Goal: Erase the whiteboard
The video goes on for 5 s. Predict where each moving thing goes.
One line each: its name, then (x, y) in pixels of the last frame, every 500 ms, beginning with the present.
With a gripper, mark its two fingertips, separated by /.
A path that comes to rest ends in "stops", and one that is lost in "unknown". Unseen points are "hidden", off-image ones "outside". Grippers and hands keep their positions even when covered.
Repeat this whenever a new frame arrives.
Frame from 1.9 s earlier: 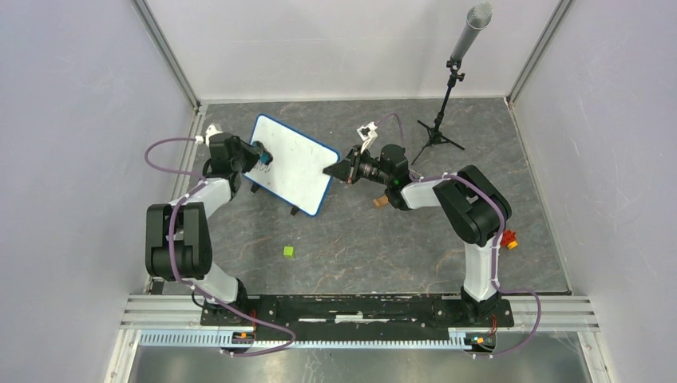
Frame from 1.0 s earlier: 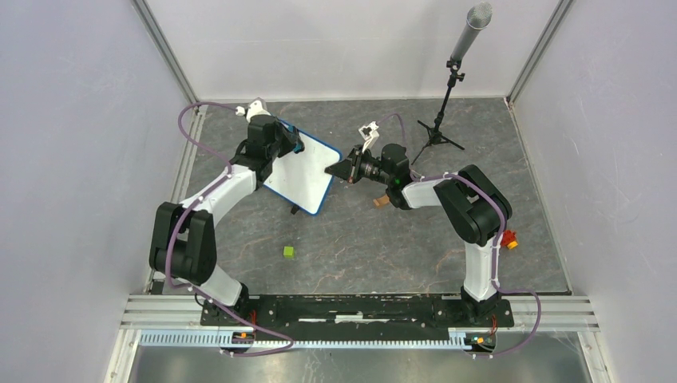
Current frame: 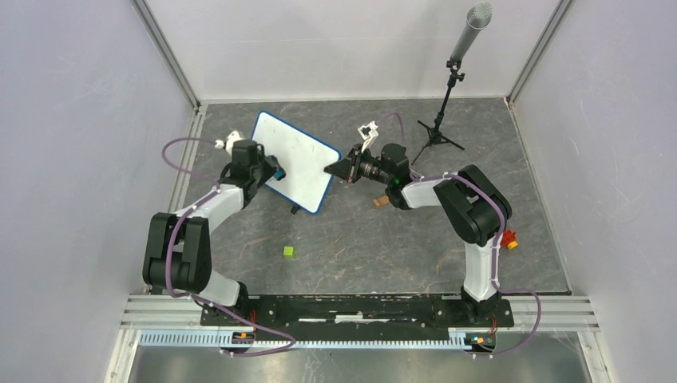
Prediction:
small blue eraser: (276, 168) (309, 146) (304, 154) (269, 180) (281, 154) (272, 155) (263, 166) (275, 146) (255, 163) (269, 147) (257, 155)
robot's left gripper: (274, 166)/(277, 163) (312, 144)/(316, 143) (302, 149)/(305, 148) (261, 183)/(264, 180) (276, 156)/(279, 154) (263, 157)/(266, 154) (256, 170)/(258, 166) (271, 143)/(274, 141) (250, 164)/(252, 160) (264, 146)/(267, 143) (246, 162)/(248, 159)

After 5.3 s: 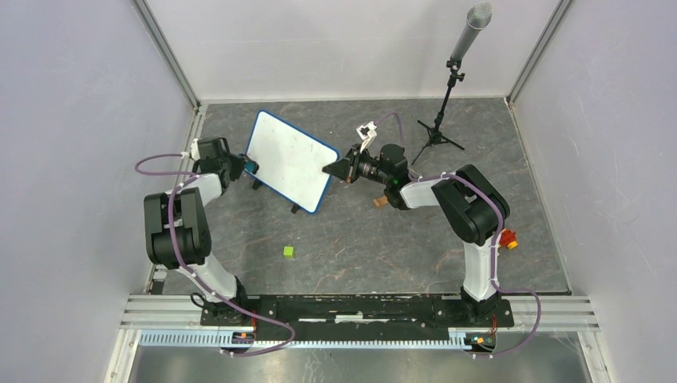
small blue eraser: (249, 164) (249, 163) (251, 159) (256, 153) (253, 155) (265, 150) (268, 158) (277, 171) (286, 183) (288, 194) (303, 166)
robot's left gripper: (246, 163)/(247, 160) (251, 146)/(253, 143) (243, 167)/(244, 164) (253, 150)/(255, 147) (250, 155)/(251, 152) (265, 149)/(267, 146) (268, 151)/(270, 148) (271, 171)/(274, 169) (301, 170)/(305, 168) (276, 198)/(280, 195) (300, 156)/(305, 154)

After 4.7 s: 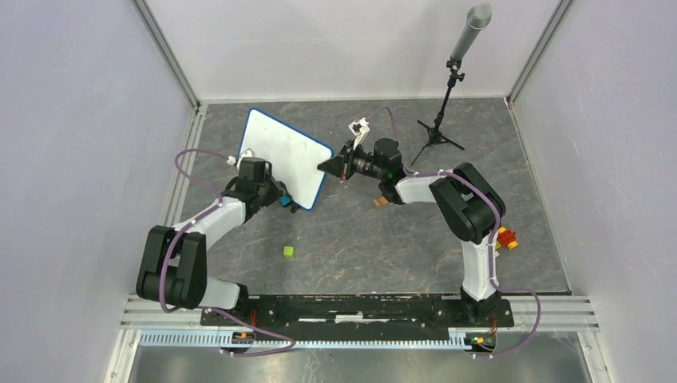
small blue eraser: (282, 196) (311, 151) (293, 144) (273, 140) (287, 146) (294, 148) (292, 146) (299, 152) (304, 202) (310, 238) (319, 264)
robot's left gripper: (279, 192)/(283, 190) (312, 149)/(317, 147) (284, 141)/(288, 139) (272, 140)/(276, 137) (287, 145)/(292, 143) (292, 146)/(297, 144) (289, 145)/(293, 142) (295, 148)/(300, 145) (301, 205)/(306, 202) (307, 241)/(312, 240) (315, 259)/(326, 259)
robot's right gripper: (319, 167)/(319, 167) (319, 167)/(319, 167) (319, 166)/(319, 166) (319, 167)/(319, 167) (321, 166)/(321, 166) (323, 166)/(323, 166) (322, 165)/(322, 165) (322, 165)/(322, 165) (315, 165)/(315, 165) (316, 180)/(323, 175) (326, 187)/(340, 174)

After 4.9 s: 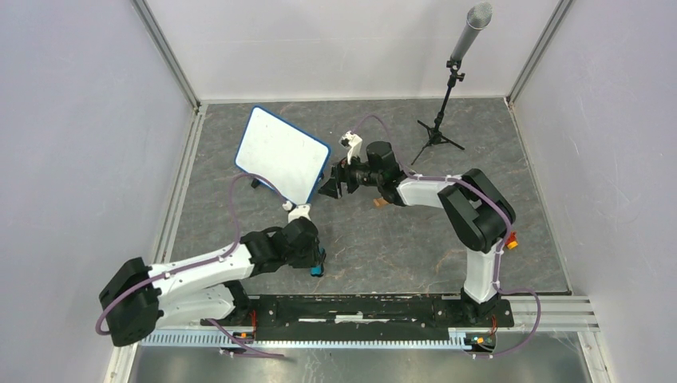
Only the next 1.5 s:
robot's left gripper: (314, 258)/(321, 258) (315, 250)/(338, 250) (316, 228)/(339, 231) (301, 199)/(322, 207)
robot's right gripper: (320, 189)/(333, 178) (358, 177)/(378, 164) (401, 219)/(427, 205) (439, 210)/(471, 198)

